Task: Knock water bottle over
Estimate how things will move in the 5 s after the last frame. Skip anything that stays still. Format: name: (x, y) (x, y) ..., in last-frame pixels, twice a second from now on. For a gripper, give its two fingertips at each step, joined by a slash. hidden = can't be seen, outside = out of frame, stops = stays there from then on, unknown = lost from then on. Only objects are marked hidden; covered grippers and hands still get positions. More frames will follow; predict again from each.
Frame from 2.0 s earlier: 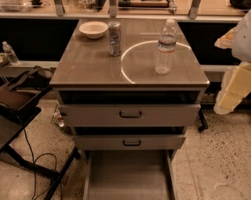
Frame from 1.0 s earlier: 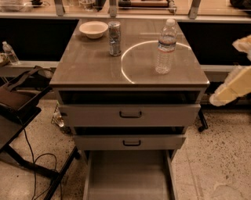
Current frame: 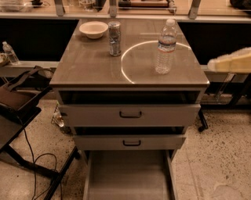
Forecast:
clear plastic water bottle: (166, 48) (166, 48) (166, 48) (166, 48) (166, 48) (166, 48) (166, 48) (168, 47) (167, 46) (171, 40) (178, 23)
robot gripper: (209, 65)/(249, 35) (205, 51)/(249, 25) (194, 48)/(242, 22) (182, 47)/(226, 25) (172, 48)/(213, 28) (163, 50)/(200, 31) (156, 47)/(187, 32) (158, 40)/(172, 33) (158, 40)/(170, 33) (161, 34)/(174, 26) (166, 20)/(181, 10)

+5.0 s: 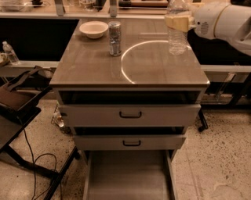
clear plastic water bottle: (178, 23) (188, 20) (191, 20) (186, 27) (182, 34) (180, 42) (178, 46) (175, 49) (174, 54) (173, 57) (172, 58)
robot gripper: (166, 20)/(181, 10) (174, 19)/(185, 7) (176, 22)/(185, 9) (171, 29)/(179, 16) (168, 37)/(175, 24) (167, 44)/(173, 31) (165, 48)/(171, 35) (162, 52)/(168, 39) (160, 59)/(165, 45) (158, 63)/(163, 50) (157, 64)/(162, 50)

